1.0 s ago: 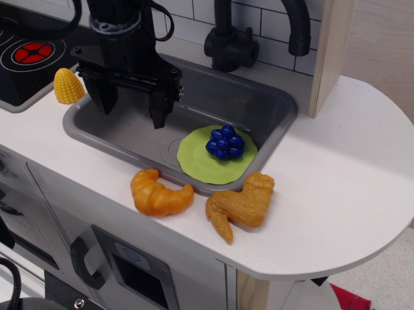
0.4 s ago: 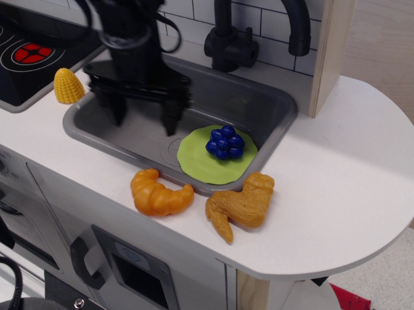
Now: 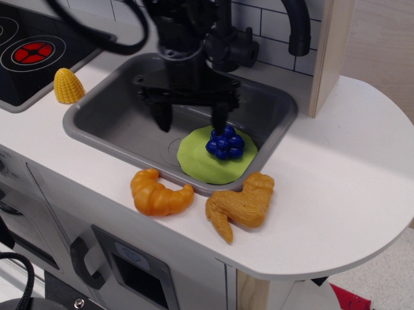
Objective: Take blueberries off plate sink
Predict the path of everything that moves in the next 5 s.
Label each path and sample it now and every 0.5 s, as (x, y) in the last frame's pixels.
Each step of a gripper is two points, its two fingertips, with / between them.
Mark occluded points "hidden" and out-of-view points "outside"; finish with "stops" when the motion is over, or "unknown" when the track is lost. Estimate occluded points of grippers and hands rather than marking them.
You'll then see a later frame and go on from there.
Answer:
blue toy blueberries: (225, 143) (225, 143) (225, 143) (225, 143) (226, 143) (227, 134) (174, 99) (161, 120) (155, 132) (153, 122) (154, 122)
black robot gripper: (166, 131)/(219, 132) (182, 133)/(234, 132) (197, 138)/(247, 138) (203, 142)/(249, 142) (205, 146)/(247, 145) (205, 137)/(248, 135) (153, 105)/(195, 98) (140, 124)/(180, 121) (135, 135)/(173, 135) (133, 125)/(172, 123) (127, 123)/(174, 119)

